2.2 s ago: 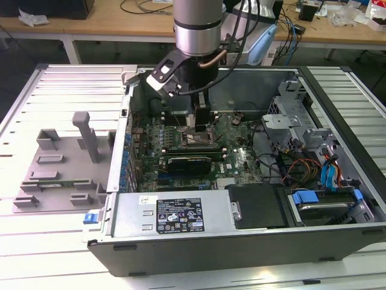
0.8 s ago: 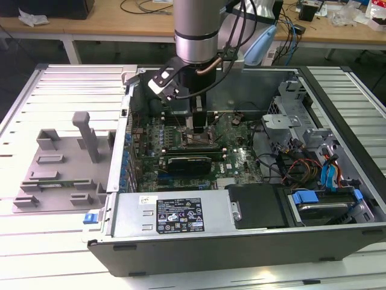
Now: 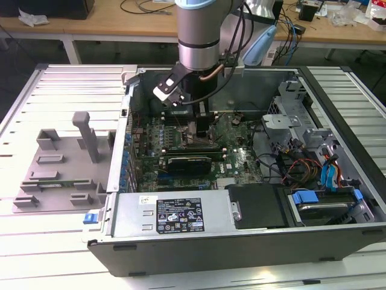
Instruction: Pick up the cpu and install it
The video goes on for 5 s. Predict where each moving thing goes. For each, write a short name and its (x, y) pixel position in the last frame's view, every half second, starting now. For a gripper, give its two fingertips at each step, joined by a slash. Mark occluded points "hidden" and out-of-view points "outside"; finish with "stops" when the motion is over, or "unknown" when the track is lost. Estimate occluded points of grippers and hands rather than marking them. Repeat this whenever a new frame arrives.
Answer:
gripper: (201, 137)/(198, 124) (201, 139)/(198, 127) (200, 140)/(198, 128) (200, 142)/(198, 130) stops

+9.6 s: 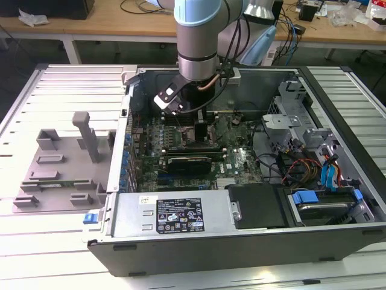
gripper: (199, 142)/(197, 127) (199, 141)/(197, 128) (199, 137)/(198, 133) (198, 135)/(198, 135) (198, 136)/(198, 136) (197, 137)/(197, 137) (198, 134)/(198, 134) (198, 127)/(198, 127) stops

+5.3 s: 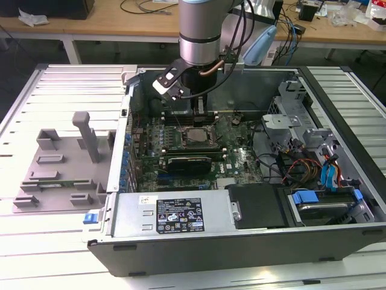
gripper: (198, 127)/(198, 127) (198, 126)/(198, 126) (198, 124)/(198, 124) (198, 122)/(198, 122) (198, 120)/(198, 119) (199, 117)/(199, 117) (199, 117)/(199, 117) (205, 117)/(204, 117) (210, 117)/(210, 117) (217, 117)/(217, 117) (226, 117)/(226, 116)

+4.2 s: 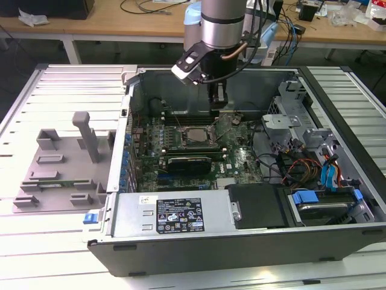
metal CPU socket retention frame: (221, 127) (221, 127) (221, 127) (221, 127) (221, 127) (221, 127) (221, 127) (220, 126) (216, 126) (210, 127) (204, 131)
gripper: (213, 117)/(213, 117) (219, 117)/(219, 117) (230, 116)/(230, 116) (237, 116)/(237, 116) (237, 121)/(237, 120) (236, 125)/(236, 124) (236, 125)/(236, 125) (233, 125)/(233, 125) (226, 125)/(226, 124) (216, 124)/(216, 124) (208, 125)/(208, 125)

